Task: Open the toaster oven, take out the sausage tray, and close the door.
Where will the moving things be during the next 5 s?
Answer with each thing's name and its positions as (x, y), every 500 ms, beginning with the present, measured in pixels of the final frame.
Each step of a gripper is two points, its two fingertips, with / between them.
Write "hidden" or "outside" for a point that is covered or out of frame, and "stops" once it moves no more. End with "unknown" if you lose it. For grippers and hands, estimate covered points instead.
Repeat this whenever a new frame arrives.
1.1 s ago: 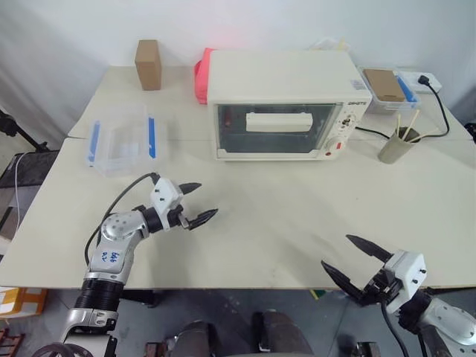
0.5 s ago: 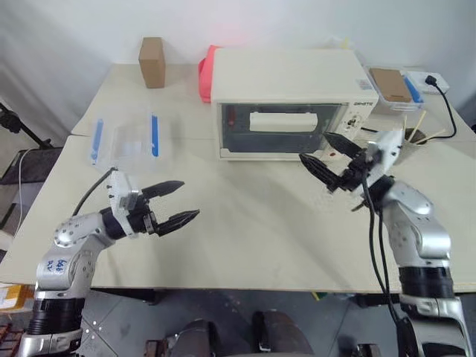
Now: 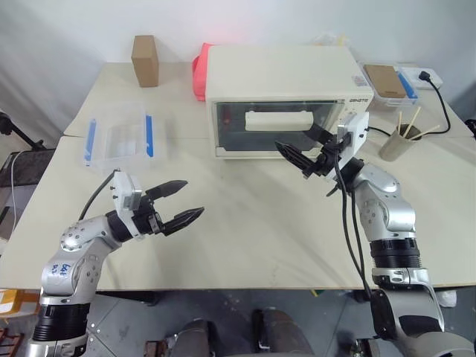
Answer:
glass toaster oven door with white handle: (272, 129) (276, 144) (279, 155) (280, 169) (270, 184) (267, 184) (265, 183) (263, 182) (256, 179) stops
ridged metal baking tray: (265, 117) (267, 116) (270, 116) (274, 117) (266, 118) (263, 116) (262, 116) (261, 115) (257, 119) (259, 143) (261, 160)
red sausage: (227, 115) (229, 113) (233, 112) (237, 112) (228, 114) (226, 113) (226, 112) (225, 112) (241, 115) (256, 140) (260, 155)
left gripper: (188, 181)/(205, 208) (188, 144)/(193, 151) (213, 134)/(215, 137) (239, 147)/(239, 150) (242, 181)/(243, 184) (209, 176)/(222, 193) (210, 153)/(228, 175) (221, 127)/(239, 150) (225, 109)/(243, 127) (223, 108)/(242, 123) (222, 120)/(237, 131)
right gripper: (301, 129)/(274, 141) (304, 153)/(278, 183) (319, 175)/(295, 206) (344, 203)/(321, 231) (364, 169)/(331, 197) (279, 131)/(254, 153) (268, 124)/(256, 145) (263, 125)/(258, 134) (260, 133)/(259, 136) (261, 158)/(261, 161) (263, 172)/(263, 176)

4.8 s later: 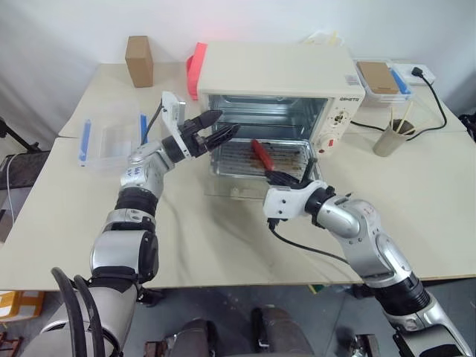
glass toaster oven door with white handle: (257, 178) (258, 178) (259, 178) (259, 178) (259, 178) (263, 180) (268, 176) (276, 137) (279, 127) (289, 130) (293, 132)
ridged metal baking tray: (263, 160) (258, 161) (252, 161) (252, 165) (209, 175) (157, 185) (141, 186) (161, 193) (221, 199) (262, 208) (276, 213)
red sausage: (262, 155) (258, 157) (254, 159) (252, 164) (209, 169) (151, 192) (139, 190) (160, 192) (217, 196) (275, 204) (301, 210)
left gripper: (222, 112)/(241, 125) (221, 132)/(231, 141) (220, 153)/(222, 157) (220, 167)/(220, 169) (178, 184)/(178, 187) (136, 201)/(137, 204) (127, 206)/(129, 208) (143, 210)/(144, 212) (194, 206)/(194, 209) (235, 205)/(234, 207) (251, 205)/(250, 207)
right gripper: (265, 172)/(265, 176) (259, 174)/(260, 177) (254, 175)/(255, 179) (252, 179)/(254, 186) (282, 193)/(278, 212) (322, 200)/(321, 206) (303, 195)/(303, 197) (326, 154)/(324, 159) (358, 190)/(342, 217) (378, 215)/(355, 247) (385, 225)/(360, 255)

